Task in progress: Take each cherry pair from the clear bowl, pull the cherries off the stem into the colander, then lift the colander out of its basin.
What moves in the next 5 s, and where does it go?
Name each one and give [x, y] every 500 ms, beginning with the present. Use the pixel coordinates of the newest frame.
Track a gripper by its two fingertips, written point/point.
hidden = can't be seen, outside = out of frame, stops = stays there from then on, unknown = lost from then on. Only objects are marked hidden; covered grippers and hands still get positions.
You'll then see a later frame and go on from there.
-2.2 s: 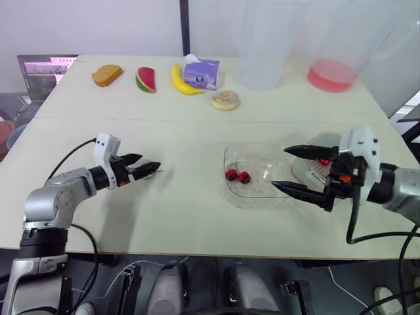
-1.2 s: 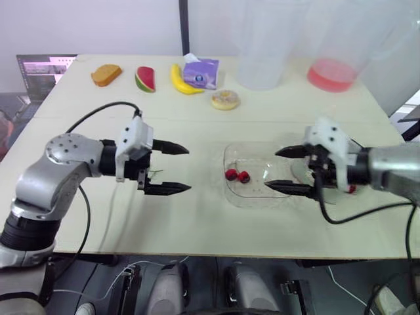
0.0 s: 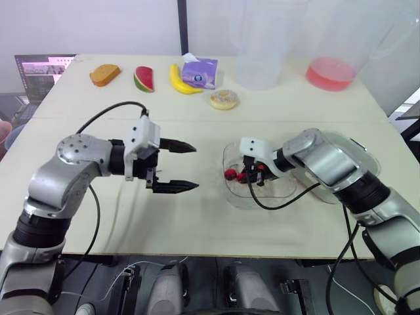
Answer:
red cherry: [243, 177] [240, 170] [236, 162] [233, 154] [232, 159] [232, 161] [227, 153] [226, 153] [229, 162] [228, 164] [238, 179]
red cherry: [231, 175] [227, 169] [223, 163] [219, 157] [218, 163] [217, 163] [212, 157] [210, 158] [212, 166] [212, 167] [209, 161]
green forked cherry stem: [235, 167] [230, 158] [226, 150] [221, 141] [219, 147] [218, 149] [214, 143] [213, 145] [217, 154] [217, 154] [218, 150]
left gripper: [197, 150]/[199, 185] [204, 143]/[209, 171] [210, 135]/[218, 156] [217, 127]/[227, 142] [223, 137]/[228, 144] [227, 142]/[228, 144] [224, 138]/[225, 140] [224, 142]/[224, 144] [227, 152]/[227, 155] [227, 153]/[227, 156] [223, 146]/[224, 148]
right gripper: [241, 172]/[239, 182] [238, 164]/[237, 175] [234, 157]/[235, 167] [230, 150]/[234, 160] [229, 154]/[233, 164] [228, 156]/[233, 166] [239, 145]/[238, 165] [238, 142]/[234, 168] [225, 149]/[220, 173] [225, 157]/[223, 165] [236, 171]/[234, 180]

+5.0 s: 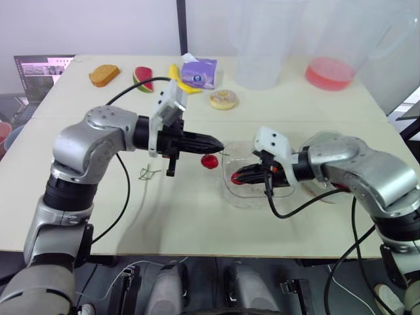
red cherry: [238, 179] [274, 138] [336, 150] [324, 165] hidden hidden hidden hidden hidden [320, 175] [321, 173]
red cherry: [209, 161] [201, 159] [204, 159] [206, 159] [211, 159] [215, 166] [218, 173] [243, 172] [298, 157] [332, 158] hidden
green forked cherry stem: [218, 150] [209, 147] [213, 146] [215, 146] [220, 147] [221, 148] [223, 149] [222, 150] [215, 152] stops
left gripper: [223, 146]/[224, 148] [214, 142]/[215, 144] [217, 140]/[217, 142] [219, 140]/[220, 142] [224, 140]/[225, 142] [226, 141]/[226, 143] [227, 141]/[228, 143] [225, 143]/[226, 145] [218, 145]/[219, 147] stops
right gripper: [236, 171]/[234, 180] [272, 132]/[270, 140] [335, 139]/[336, 148] [318, 135]/[318, 149] [248, 151]/[233, 173] [237, 159]/[225, 176] [226, 166]/[216, 180] [242, 165]/[232, 176] [299, 152]/[287, 160] [331, 154]/[320, 159] [301, 156]/[289, 178]

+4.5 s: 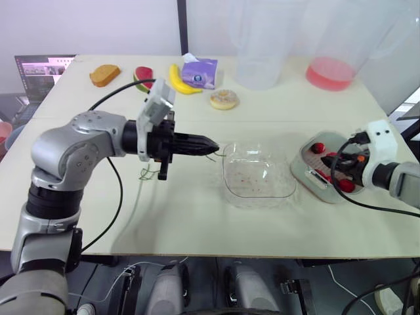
green forked cherry stem: [215, 154] [214, 155] [194, 155] [146, 154] [144, 166] [144, 167] [145, 168] [145, 169] [145, 169] hidden hidden
left gripper: [219, 146]/[219, 148] [217, 147]/[218, 149] [197, 147]/[198, 149] [148, 146]/[149, 148] [145, 157]/[146, 159] [157, 157]/[158, 170] [169, 157]/[170, 180] [180, 157]/[182, 191] [185, 152]/[187, 187] [192, 156]/[194, 192] [194, 157]/[195, 194]
right gripper: [331, 154]/[320, 159] [301, 156]/[289, 178] [281, 159]/[268, 191] [273, 161]/[263, 194] [272, 161]/[262, 194] [283, 162]/[270, 192] [293, 162]/[279, 190] [304, 162]/[287, 188] [334, 160]/[312, 180] [329, 164]/[309, 182] [320, 172]/[310, 179]

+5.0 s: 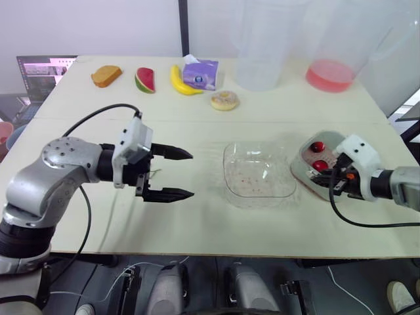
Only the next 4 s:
red cherry: [320, 167] [322, 165] [325, 163] [327, 160] [329, 157] [319, 134] [290, 118] [271, 128] [270, 129]
pale green colander: [333, 165] [337, 162] [341, 159] [344, 157] [344, 155] [333, 130] [303, 113] [282, 124] [281, 125]
red cherry: [318, 147] [321, 145] [324, 143] [327, 141] [330, 138] [321, 115] [290, 101] [269, 115] [268, 116]
left gripper: [194, 157]/[195, 194] [194, 158]/[195, 195] [195, 159]/[195, 195] [195, 159]/[196, 195] [195, 157]/[197, 193] [194, 150]/[199, 182] [189, 141]/[203, 169] stops
right gripper: [320, 172]/[310, 179] [323, 170]/[314, 177] [326, 169]/[318, 176] [328, 167]/[321, 174] [330, 165]/[323, 171] [319, 142]/[312, 148] [290, 125]/[283, 131] [272, 129]/[263, 137] [273, 124]/[260, 138]

